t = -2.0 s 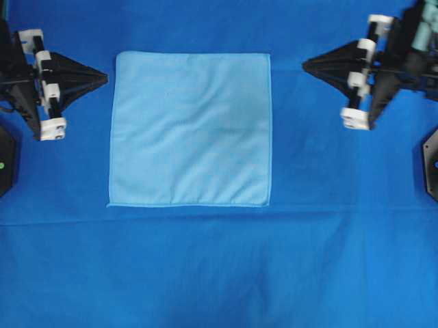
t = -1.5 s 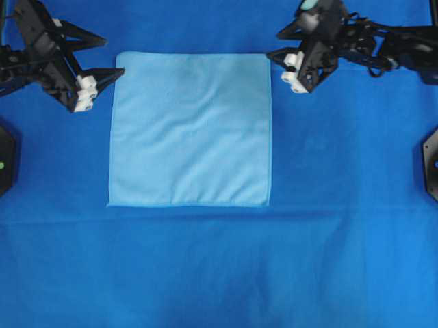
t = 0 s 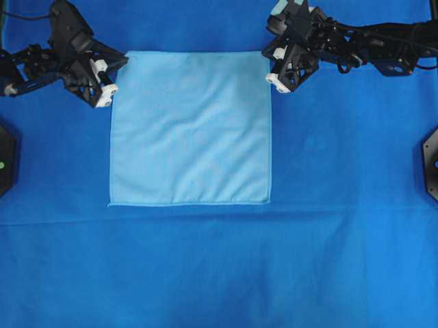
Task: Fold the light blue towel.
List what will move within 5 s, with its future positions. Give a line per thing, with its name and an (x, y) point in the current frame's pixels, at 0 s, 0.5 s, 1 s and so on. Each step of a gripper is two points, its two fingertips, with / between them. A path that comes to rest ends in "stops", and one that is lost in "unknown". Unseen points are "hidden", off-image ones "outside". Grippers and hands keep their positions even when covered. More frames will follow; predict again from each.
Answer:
light blue towel: (191, 128) (191, 126) (191, 134) (188, 158) (188, 165) (188, 169) (189, 170) (190, 171) (190, 171) (191, 169) (192, 164)
robot's left gripper: (126, 56)/(129, 59) (119, 56)/(122, 61) (118, 84)/(120, 88) (105, 152)/(105, 157) (106, 190)/(106, 195) (114, 183)/(114, 199) (121, 161)/(119, 198) (121, 132)/(125, 167) (116, 126)/(123, 158) (120, 137)/(121, 143) (118, 138)/(120, 142)
robot's right gripper: (260, 56)/(266, 46) (257, 49)/(262, 39) (254, 79)/(259, 67) (262, 150)/(265, 138) (265, 189)/(267, 176) (263, 191)/(267, 171) (253, 177)/(259, 138) (250, 149)/(262, 115) (253, 147)/(265, 114) (257, 137)/(261, 126) (259, 133)/(262, 122)

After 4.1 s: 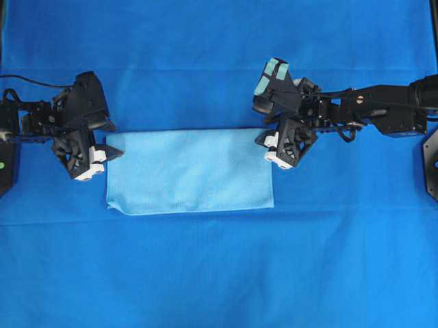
light blue towel: (190, 171) (191, 168) (193, 163) (202, 139) (211, 116) (233, 104) (250, 102) (283, 110) (289, 124) (265, 131) (253, 130)
robot's left gripper: (116, 125)/(124, 156) (121, 138)/(122, 143) (118, 135)/(119, 140) (110, 120)/(111, 126) (122, 125)/(123, 131) (194, 158)/(194, 164) (260, 190)/(260, 197) (296, 199)/(295, 206) (298, 213)/(298, 220) (237, 214)/(237, 220) (235, 211)/(234, 221)
robot's right gripper: (253, 147)/(265, 115) (257, 137)/(261, 126) (260, 128)/(264, 116) (270, 114)/(274, 101) (274, 91)/(280, 79) (271, 28)/(279, 16) (254, 7)/outside (282, 13)/(290, 1) (297, 35)/(305, 24) (233, 46)/(239, 34) (229, 52)/(241, 29)

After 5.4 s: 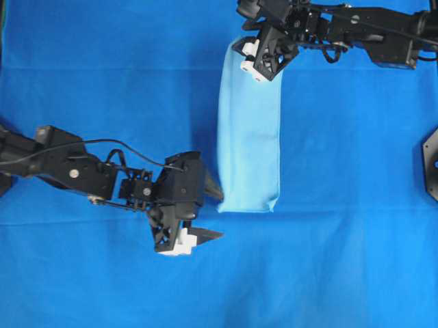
light blue towel: (249, 128) (237, 134) (237, 134) (237, 134) (237, 134) (236, 131) (235, 129) (235, 125) (236, 118) (240, 116) (239, 142)
robot's left gripper: (227, 194)/(223, 239) (210, 180)/(204, 229) (167, 137)/(164, 185) (154, 117)/(155, 164) (176, 101)/(180, 147) (196, 52)/(211, 90) (199, 45)/(215, 73) (209, 57)/(212, 62) (215, 41)/(218, 47) (223, 43)/(225, 49) (211, 105)/(212, 112)
robot's right gripper: (228, 51)/(245, 18) (235, 64)/(251, 25) (287, 88)/(301, 49) (303, 104)/(316, 66) (292, 92)/(307, 54) (270, 66)/(287, 34) (256, 70)/(272, 40) (262, 61)/(268, 51) (267, 44)/(273, 33) (272, 43)/(279, 31) (284, 105)/(289, 92)

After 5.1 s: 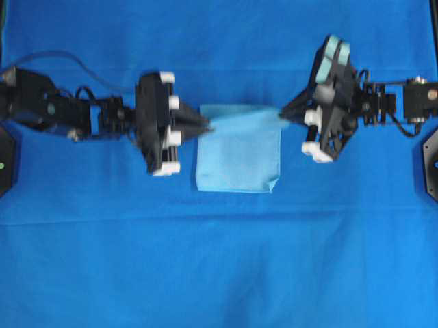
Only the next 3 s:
robot's left gripper: (210, 123)/(210, 130) (203, 164)/(202, 171) (202, 166)/(202, 174) (202, 146)/(200, 188) (166, 128)/(161, 177) (91, 114)/(84, 166) (68, 124)/(60, 171)
robot's right gripper: (284, 119)/(288, 106) (276, 156)/(279, 143) (273, 168)/(282, 135) (271, 170)/(279, 133) (303, 142)/(311, 98) (364, 126)/(372, 80) (372, 140)/(378, 97)

